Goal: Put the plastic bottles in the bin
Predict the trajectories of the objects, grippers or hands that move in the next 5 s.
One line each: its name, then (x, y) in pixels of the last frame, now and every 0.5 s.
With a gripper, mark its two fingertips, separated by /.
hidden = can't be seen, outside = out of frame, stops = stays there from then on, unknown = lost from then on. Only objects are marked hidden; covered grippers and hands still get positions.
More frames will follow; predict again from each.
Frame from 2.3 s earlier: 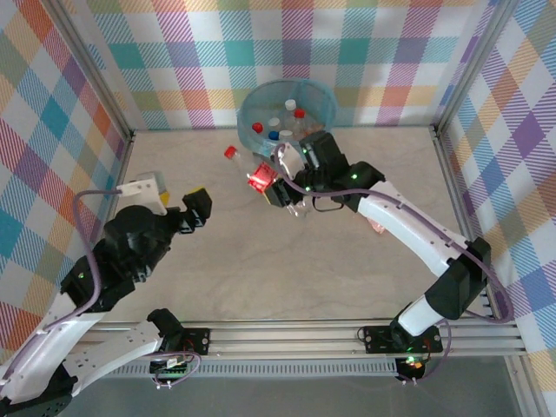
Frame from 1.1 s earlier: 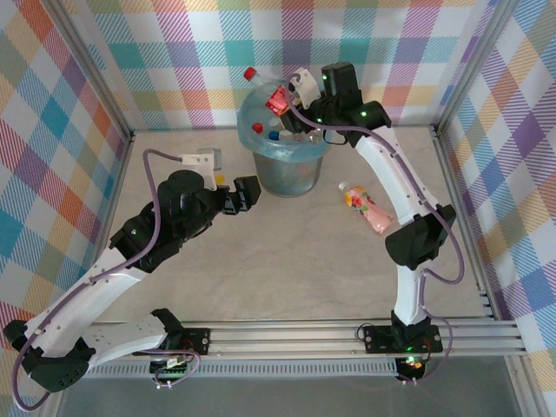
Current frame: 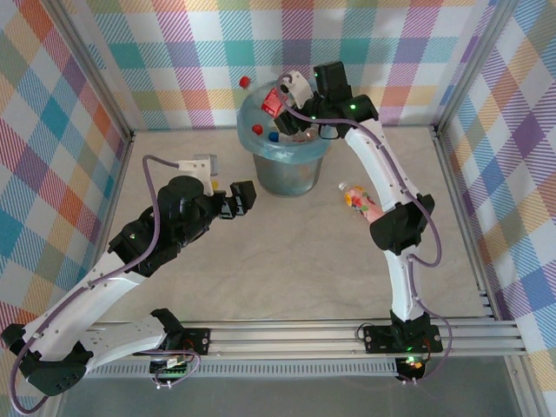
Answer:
clear cola bottle with red label: (278, 108) (282, 123) stops
pink bottle with white cap: (367, 208) (367, 208) (367, 208) (367, 208) (367, 208) (367, 208) (365, 209) (363, 209) (366, 200) (370, 180) (368, 151)
robot's left gripper: (217, 182)/(249, 182) (217, 182)/(249, 182) (218, 183)/(250, 182) (220, 189)/(252, 189) (249, 199)/(278, 205) (267, 209)/(295, 218) (268, 211)/(296, 220) (268, 211)/(296, 220) (269, 210)/(297, 219) (269, 208)/(297, 217) (263, 196)/(292, 205)
robot's right gripper: (278, 121)/(293, 106) (278, 122)/(294, 107) (278, 123)/(293, 110) (281, 125)/(297, 113) (344, 153)/(367, 150) (358, 186)/(385, 185) (354, 211)/(379, 204) (358, 222)/(378, 216) (362, 217)/(377, 213) (367, 191)/(381, 187) (365, 174)/(380, 170)

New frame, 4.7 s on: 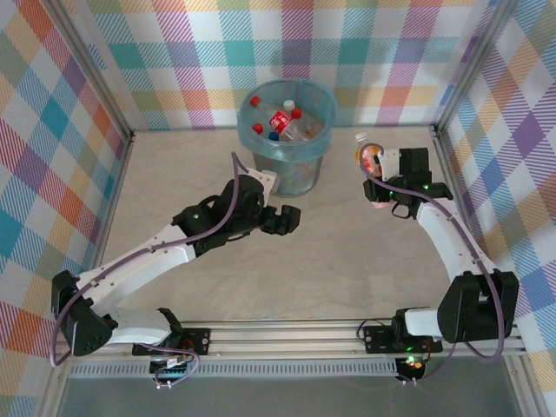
pink bottle with white cap: (373, 171) (365, 137) (327, 102) (312, 91) (304, 103) (301, 110) stops
robot's left gripper: (268, 204)/(296, 213) (251, 187)/(282, 194) (227, 184)/(260, 186) (221, 190)/(254, 192) (217, 190)/(251, 191) (217, 191)/(251, 192) (220, 194)/(253, 195) (217, 195)/(251, 196) (187, 190)/(224, 188) (222, 185)/(256, 189) (228, 189)/(262, 198)
robot's right gripper: (368, 186)/(382, 182) (355, 156)/(369, 151) (316, 117)/(329, 109) (302, 105)/(316, 98) (299, 112)/(320, 103) (300, 114)/(319, 105) (293, 108)/(303, 102) (292, 110)/(304, 103) (319, 97)/(338, 84) (344, 151)/(364, 139) (356, 196)/(377, 189)

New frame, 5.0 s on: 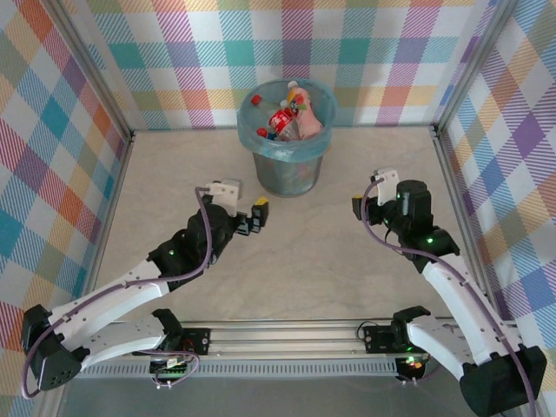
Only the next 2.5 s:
robot's left gripper: (227, 190)/(261, 197) (148, 219)/(181, 210) (164, 218)/(195, 214) (183, 211)/(211, 212) (177, 205)/(206, 203) (178, 207)/(207, 205)
robot's right gripper: (357, 196)/(377, 190) (367, 212)/(387, 209) (371, 212)/(392, 210) (369, 201)/(391, 199) (365, 202)/(392, 200) (365, 202)/(391, 201)

